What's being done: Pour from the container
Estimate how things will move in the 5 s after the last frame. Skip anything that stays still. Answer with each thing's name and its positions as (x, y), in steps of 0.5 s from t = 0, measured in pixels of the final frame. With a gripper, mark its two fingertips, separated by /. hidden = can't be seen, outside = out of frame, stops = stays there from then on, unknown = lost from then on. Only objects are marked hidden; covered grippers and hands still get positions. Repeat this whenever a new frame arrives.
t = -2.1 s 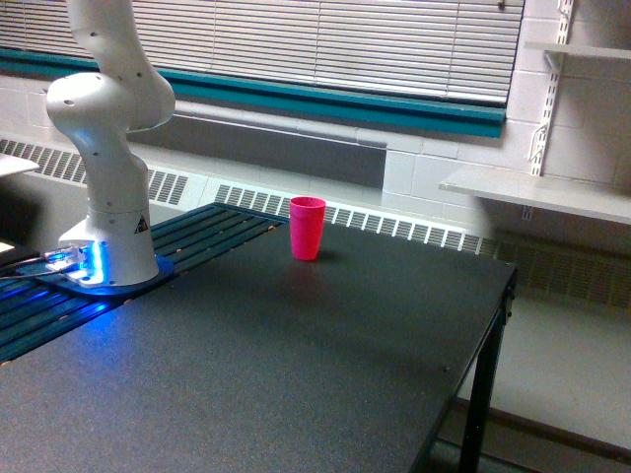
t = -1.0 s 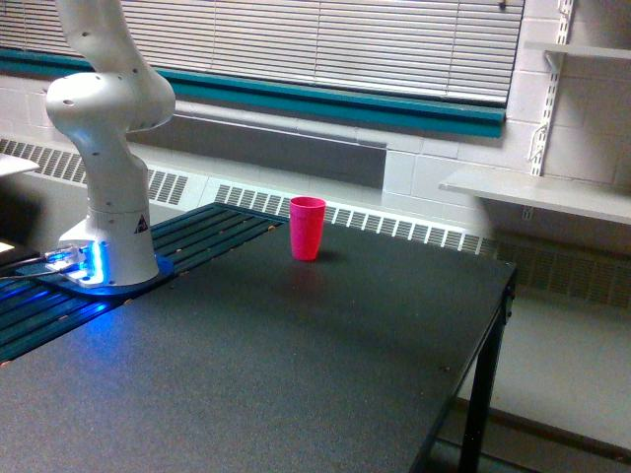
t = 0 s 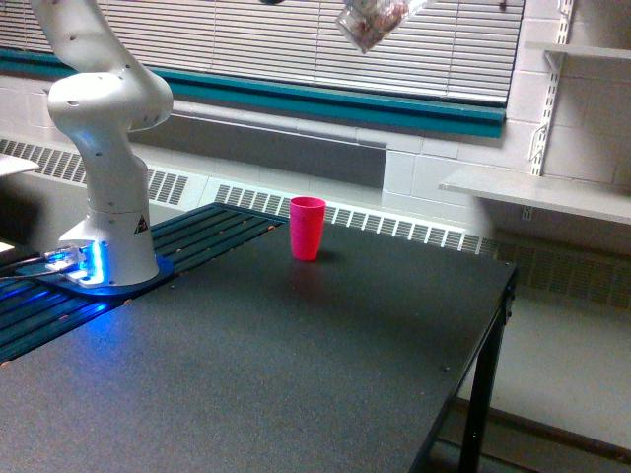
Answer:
clear plastic cup: (380, 14) (373, 34) (366, 55) (358, 75) (345, 93) (333, 110) (323, 121) (314, 127) (309, 131) (305, 135) (301, 140)
wrapped candy: (366, 36) (358, 58) (351, 79) (343, 99) (330, 114) (318, 129) (308, 139) (298, 144) (292, 147) (288, 151) (284, 154)
wrapped candy: (385, 20) (376, 44) (367, 69) (357, 92) (344, 109) (332, 125) (322, 135) (311, 142) (306, 146) (302, 150) (298, 154)
wrapped candy: (374, 30) (365, 52) (357, 75) (348, 96) (335, 111) (324, 126) (314, 137) (304, 143) (298, 147) (295, 151) (291, 155)
wrapped candy: (367, 26) (359, 48) (352, 70) (344, 91) (332, 107) (321, 122) (313, 131) (303, 137) (297, 142) (294, 145) (291, 148)
gripper: (382, 11)/(383, 14) (378, 38)/(378, 40) (370, 60)/(369, 62) (356, 86)/(355, 88) (343, 104)/(341, 106) (332, 119)/(330, 120) (323, 130)/(320, 131) (313, 136)/(311, 137) (308, 138)/(306, 139) (305, 141)/(302, 142) (301, 146)/(298, 147)

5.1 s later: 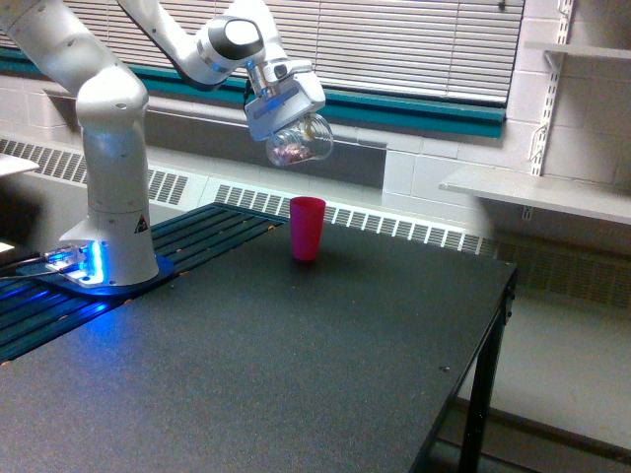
clear plastic cup: (300, 141) (296, 146) (293, 152) (291, 156) (289, 159) (287, 162) (285, 165) (283, 168) (282, 170) stops
wrapped candy: (283, 155) (280, 159) (276, 164) (273, 168) (272, 171) (271, 174) (271, 177) (270, 181) (270, 183) (270, 185) (275, 188)
wrapped candy: (298, 155) (294, 160) (291, 165) (289, 170) (286, 173) (285, 176) (284, 180) (282, 184) (282, 186) stops
wrapped candy: (290, 156) (287, 161) (283, 166) (281, 171) (278, 174) (277, 177) (276, 179) (276, 183) (276, 185) stops
wrapped candy: (291, 149) (288, 154) (285, 159) (283, 164) (280, 168) (280, 171) (278, 175) (277, 178) (276, 180) stops
gripper: (300, 147)/(298, 148) (296, 152)/(293, 153) (293, 157)/(290, 159) (291, 163)/(288, 164) (289, 166)/(286, 167) (287, 169)/(284, 170) (285, 172)/(283, 173) (284, 174)/(281, 176) (282, 176)/(279, 178) stops

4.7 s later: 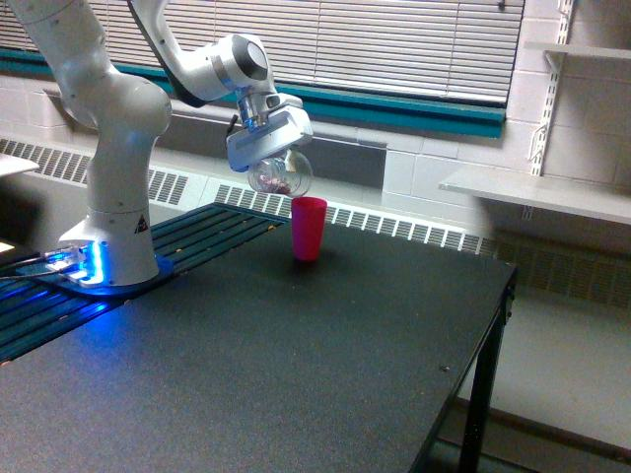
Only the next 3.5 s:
clear plastic cup: (280, 172) (278, 173) (278, 174) (278, 174) (279, 174) (281, 173) (287, 167) (297, 158)
wrapped candy: (270, 185) (279, 189) (272, 242) (257, 256) stops
wrapped candy: (282, 188) (285, 191) (292, 196) (275, 243) stops
wrapped candy: (276, 187) (275, 188) (283, 193) (283, 253) (271, 264) stops
wrapped candy: (275, 182) (274, 184) (278, 188) (295, 205) (308, 261) stops
gripper: (280, 179)/(278, 180) (279, 179)/(276, 181) (278, 180)/(275, 181) (279, 181)/(276, 182) (279, 181)/(276, 182) (280, 180)/(278, 182) (286, 174)/(283, 175) (297, 162)/(295, 164)

